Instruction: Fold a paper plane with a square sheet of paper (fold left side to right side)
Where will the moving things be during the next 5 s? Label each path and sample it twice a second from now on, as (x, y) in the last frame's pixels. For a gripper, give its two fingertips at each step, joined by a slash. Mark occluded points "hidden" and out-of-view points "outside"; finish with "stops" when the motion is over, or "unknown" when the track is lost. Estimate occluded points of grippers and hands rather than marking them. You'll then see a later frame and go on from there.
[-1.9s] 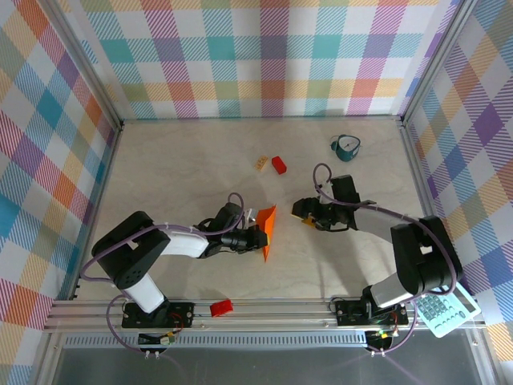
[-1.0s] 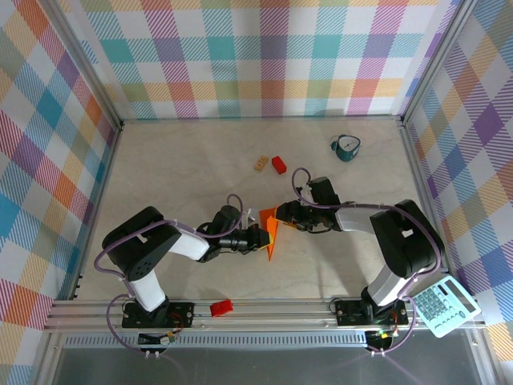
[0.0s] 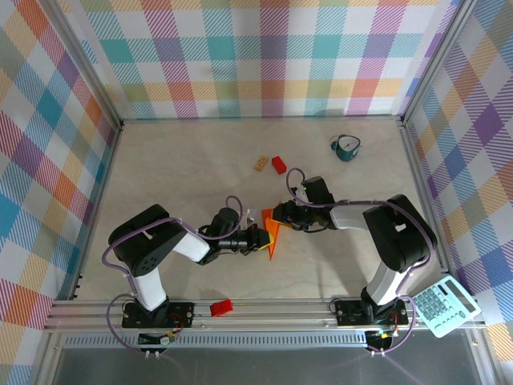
robot's left gripper: (273, 239)/(273, 239) (273, 240)/(273, 240) (269, 241)/(272, 238) (260, 231)/(266, 229) (265, 228)/(270, 226) (269, 226)/(270, 226) (265, 228)/(266, 228) stops

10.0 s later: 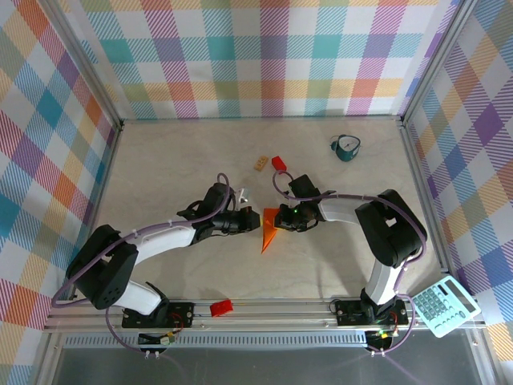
robot's left gripper: (261, 222)/(261, 222) (275, 233)/(275, 233) (272, 240)/(272, 240) (270, 245)/(270, 245) stops
robot's right gripper: (277, 228)/(277, 228) (277, 228)/(277, 228) (277, 228)/(277, 228) (277, 228)/(277, 228) (276, 228)/(276, 228) (277, 224)/(278, 224) (271, 235)/(271, 235) (271, 234)/(271, 234) (271, 233)/(271, 233) (275, 224)/(275, 224) (280, 214)/(280, 214)

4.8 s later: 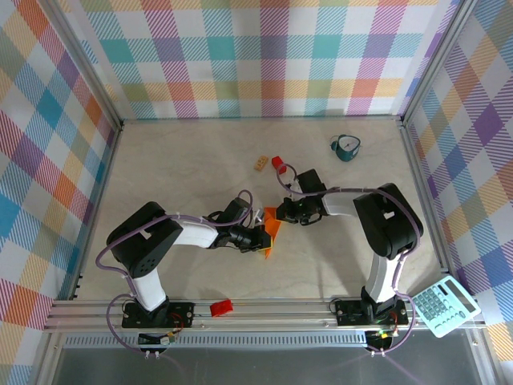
robot's left gripper: (271, 246)/(272, 246) (271, 246)/(272, 246) (272, 246)/(272, 246) (272, 246)/(272, 246) (272, 246)/(272, 246) (274, 241)/(274, 241) (276, 253)/(276, 253) (274, 257)/(274, 257) (273, 258)/(273, 258) (274, 259)/(274, 259) (273, 263)/(273, 263)
robot's right gripper: (278, 218)/(278, 218) (283, 207)/(283, 207) (289, 194)/(289, 195) (272, 226)/(272, 226) (272, 233)/(272, 233) stops

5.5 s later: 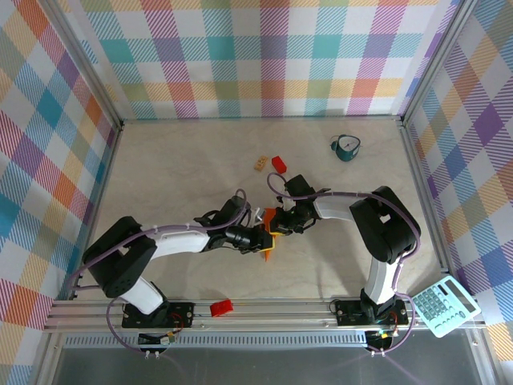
robot's left gripper: (274, 246)/(274, 246) (276, 250)/(276, 250) (276, 248)/(277, 248) (274, 252)/(274, 252) (271, 259)/(271, 259) (267, 265)/(267, 265) (263, 250)/(263, 250) (266, 252)/(266, 252) stops
robot's right gripper: (272, 233)/(272, 233) (272, 233)/(272, 234) (272, 234)/(272, 234) (271, 234)/(272, 234) (270, 236)/(270, 236) (270, 236)/(270, 236) (269, 235)/(269, 235) (267, 233)/(267, 233) (266, 225)/(266, 225) (264, 241)/(264, 241) (266, 241)/(266, 241)

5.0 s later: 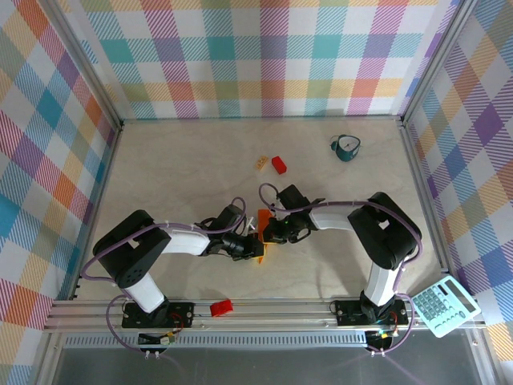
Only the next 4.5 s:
orange folded paper: (266, 230) (266, 230) (266, 230) (266, 229) (266, 229) (265, 229) (265, 229) (265, 226) (268, 218) (269, 217)
robot's left gripper: (264, 254)/(264, 254) (264, 254)/(264, 254) (264, 254)/(264, 254) (264, 254)/(265, 254) (264, 254)/(265, 254) (264, 254)/(264, 254) (263, 254)/(263, 254) (263, 253)/(263, 253) (270, 242)/(270, 242) (264, 221)/(267, 220)
robot's right gripper: (266, 241)/(266, 241) (270, 226)/(270, 226) (276, 214)/(276, 214) (278, 205)/(278, 205) (282, 198)/(282, 198) (287, 196)/(289, 196) (296, 201)/(311, 204) (303, 205)/(325, 211) (299, 209)/(319, 216) (297, 205)/(319, 211)

